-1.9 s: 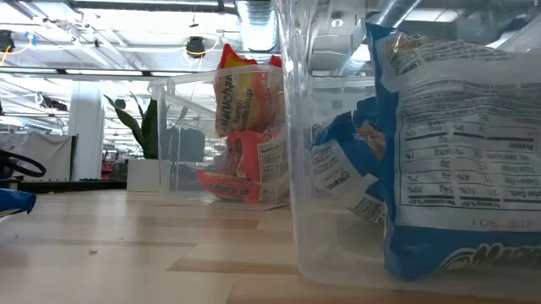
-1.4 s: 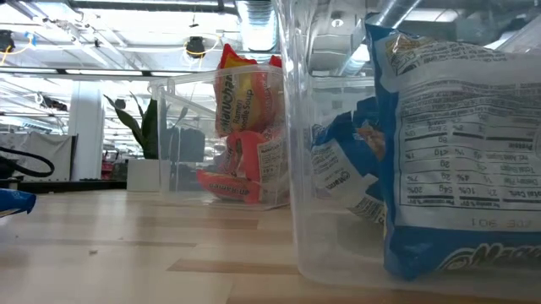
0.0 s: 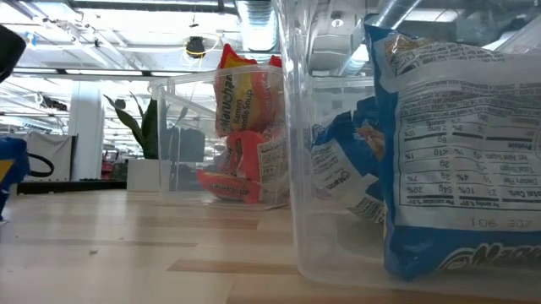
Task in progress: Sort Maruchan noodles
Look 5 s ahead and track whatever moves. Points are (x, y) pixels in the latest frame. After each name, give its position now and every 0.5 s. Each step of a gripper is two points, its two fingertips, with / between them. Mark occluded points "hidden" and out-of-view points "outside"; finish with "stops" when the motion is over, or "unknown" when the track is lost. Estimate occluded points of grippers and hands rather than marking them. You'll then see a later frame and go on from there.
blue Maruchan noodle packet: (3, 176) (7, 198) (7, 198) (7, 198) (8, 184) (10, 150) (46, 5) hidden hidden (385, 105) (385, 105)
robot's right gripper: outside outside outside outside/(427, 1) outside/(426, 7) outside/(420, 11) outside/(420, 11) outside outside outside outside

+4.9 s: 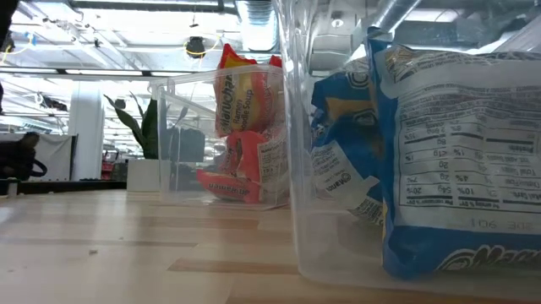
robot's left gripper: outside outside outside outside outside (120, 12)/(120, 12) (110, 13)/(110, 13) (113, 63)/(113, 63) (123, 69)/(123, 69) (132, 75)/(132, 75) (132, 76)/(132, 76)

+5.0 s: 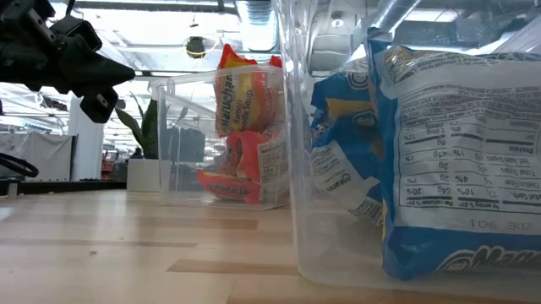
robot's right gripper: outside outside (427, 9)/(427, 11) (421, 37)/(421, 38) (424, 56)/(424, 57) (421, 92)/(421, 93) (426, 95)/(425, 99) stops

